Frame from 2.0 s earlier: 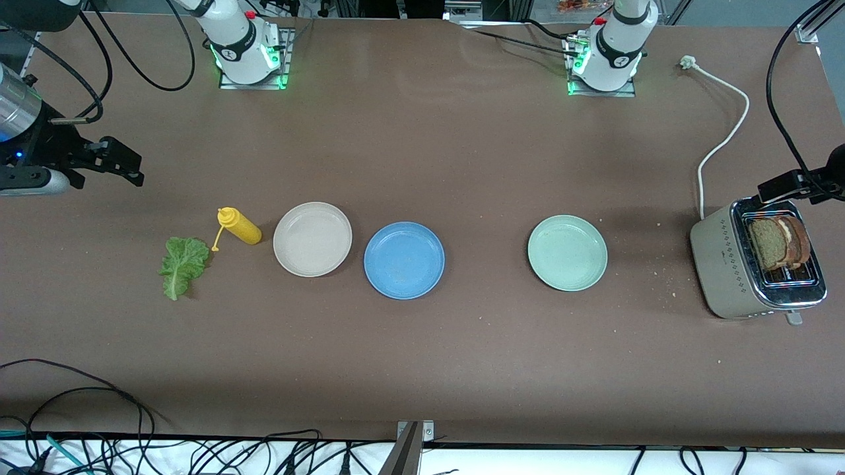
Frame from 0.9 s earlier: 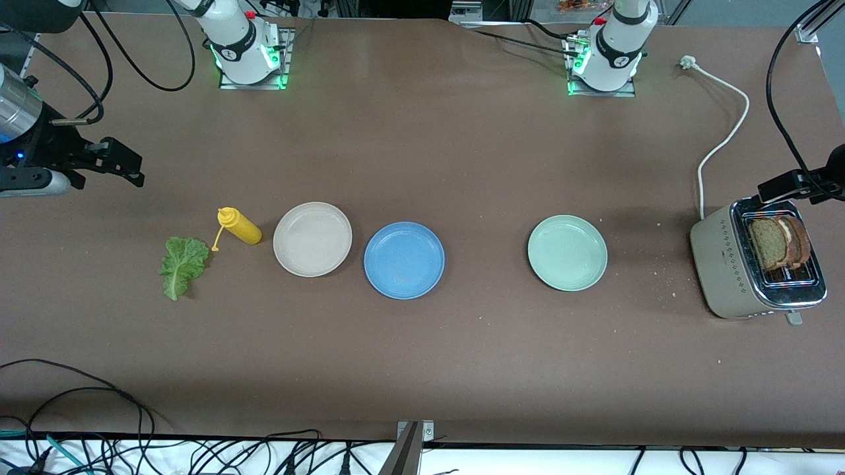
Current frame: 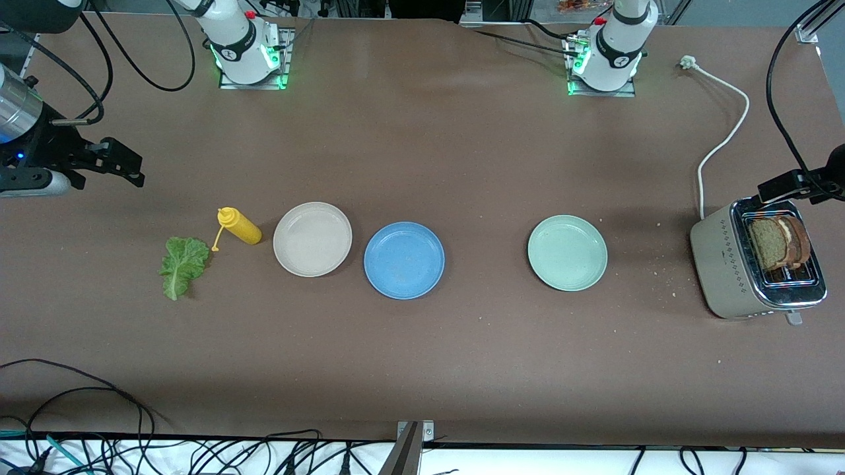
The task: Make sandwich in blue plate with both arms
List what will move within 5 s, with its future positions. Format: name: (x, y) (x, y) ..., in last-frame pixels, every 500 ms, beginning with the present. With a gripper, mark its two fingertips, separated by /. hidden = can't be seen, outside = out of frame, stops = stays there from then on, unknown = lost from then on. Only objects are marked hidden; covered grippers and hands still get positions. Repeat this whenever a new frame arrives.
robot's left gripper: (755, 203)/(808, 199) (755, 203)/(808, 199) (755, 203)/(808, 199) (755, 203)/(808, 199) (755, 203)/(808, 199) (755, 203)/(808, 199) (764, 202)/(817, 198) (785, 203)/(837, 197) (796, 232)/(843, 227) (779, 247)/(822, 243) (763, 246)/(799, 243)

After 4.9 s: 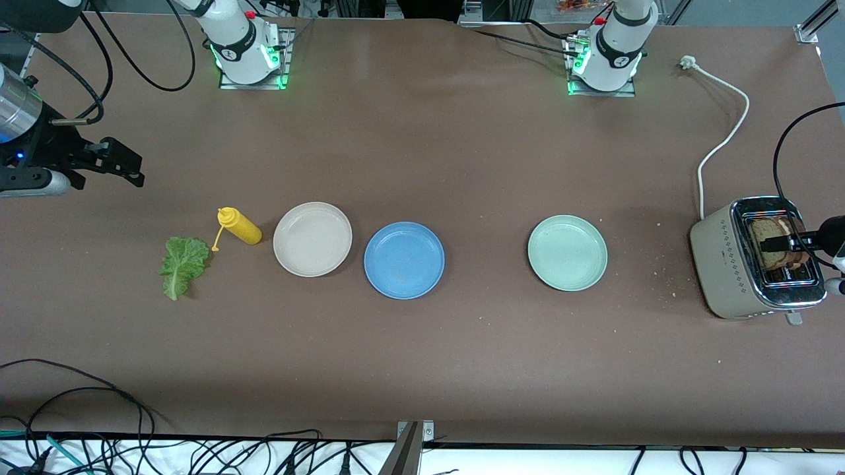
brown bread slice: (762, 245) (762, 245) (762, 245) (763, 244) (743, 225) (723, 206) (634, 225) (527, 254) (446, 272) (412, 272) (398, 268)
robot's left gripper: (764, 246)/(800, 243) (761, 246)/(795, 242) (766, 242)/(787, 240) (777, 239)/(784, 239) (813, 213)/(818, 213) (763, 187)/(768, 187) (659, 200)/(663, 199) (537, 238)/(540, 236) (450, 262)/(453, 260) (416, 259)/(418, 257) (398, 255)/(401, 253)

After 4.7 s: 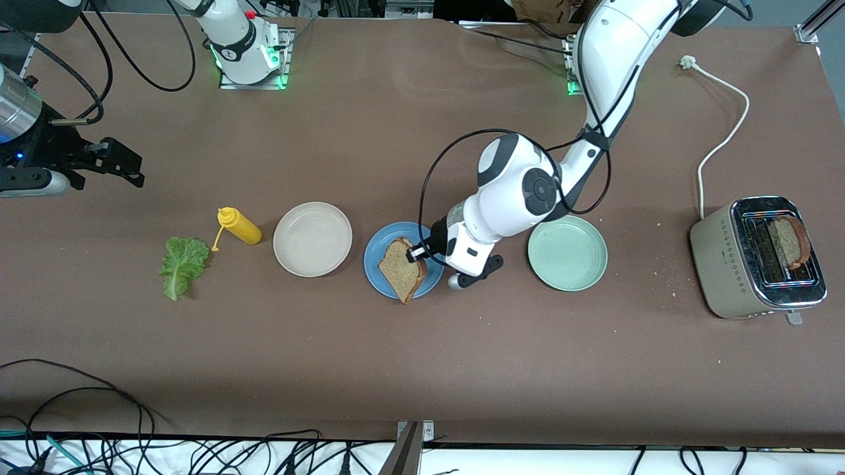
robot's left gripper: (408, 257)/(411, 256) (397, 253)/(400, 252) (393, 249)/(396, 248) (395, 250)/(399, 249) (406, 261)/(428, 250) (427, 259)/(450, 246) (482, 273)/(509, 257) (567, 285)/(599, 266) (655, 268)/(697, 253) (681, 246)/(727, 238) (687, 245)/(734, 236)
robot's right gripper: (84, 185)/(139, 183) (84, 185)/(139, 183) (84, 185)/(139, 183) (84, 185)/(138, 183) (84, 185)/(139, 184) (89, 194)/(141, 193) (96, 207)/(146, 207) (108, 228)/(157, 227) (135, 270)/(179, 265) (150, 292)/(190, 284) (145, 283)/(182, 275)

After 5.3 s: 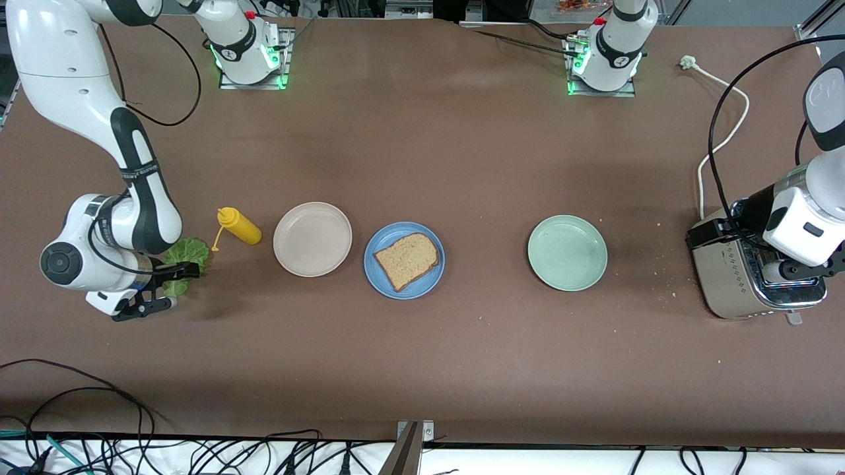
green lettuce leaf: (184, 265) (184, 261) (185, 255) (179, 248) (173, 241) (203, 229) (299, 212) (376, 216) (406, 232) (411, 239) (409, 242)
robot's left gripper: (689, 244)/(736, 236) (703, 234)/(751, 225) (708, 234)/(756, 224) (728, 234)/(776, 222) (730, 234)/(778, 222) (731, 234)/(779, 222) stops
robot's right gripper: (159, 282)/(193, 274) (171, 280)/(186, 276) (176, 277)/(178, 276) (159, 280)/(161, 279) (130, 271)/(133, 271) (183, 257)/(185, 257) (287, 234)/(290, 234) (360, 239)/(362, 239) (393, 253)/(395, 254) stops

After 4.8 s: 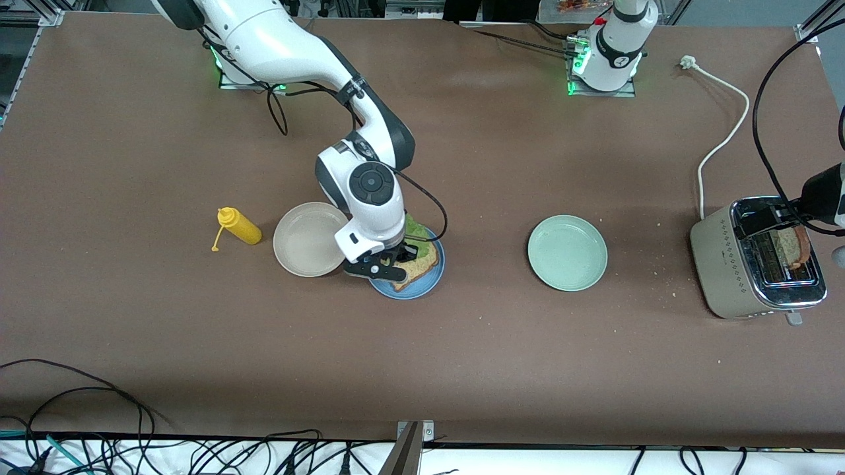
robot's left gripper: (738, 233)/(786, 222) (737, 233)/(786, 222) (737, 233)/(786, 222) (737, 233)/(786, 222) (748, 232)/(798, 222) (809, 224)/outside (816, 251)/outside (800, 253)/outside (785, 243)/(822, 238) (787, 241)/(820, 237) (797, 241)/(803, 240)
robot's right gripper: (389, 262)/(391, 262) (394, 257)/(396, 257) (387, 257)/(401, 259) (378, 256)/(409, 261) (373, 259)/(409, 264) (326, 274)/(366, 275) (271, 273)/(314, 268) (222, 265)/(267, 251) (169, 238)/(214, 215) (158, 196)/(191, 157) (142, 208)/(154, 162)

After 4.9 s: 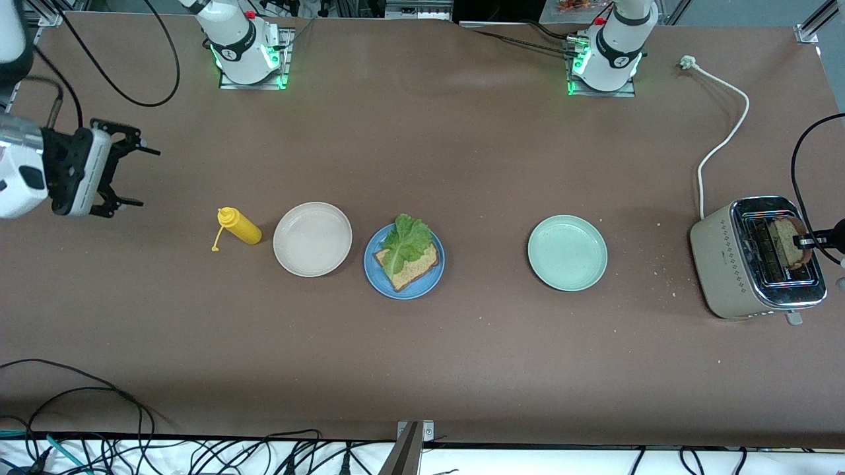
brown bread slice: (784, 244) (794, 241) (805, 221) (814, 202) (799, 201) (767, 205) (747, 209) stops
yellow mustard bottle: (239, 226) (239, 226) (239, 226) (239, 226) (239, 226) (239, 226) (241, 228) (235, 235) (248, 236) (273, 233) (309, 231)
robot's left gripper: (797, 240)/(803, 240) (813, 234)/(818, 234) (844, 198)/outside outside (831, 183)/(835, 183) (791, 186)/(795, 186) (768, 192)/(772, 192) stops
robot's right gripper: (140, 202)/(156, 156) (164, 241)/(164, 199) (176, 251)/(173, 213) (208, 254)/(204, 219) (234, 253)/(228, 219) (252, 245)/(244, 212) (257, 239)/(253, 219) (248, 242)/(246, 229) (223, 240)/(224, 226) (251, 224)/(256, 210) (300, 209)/(306, 196)

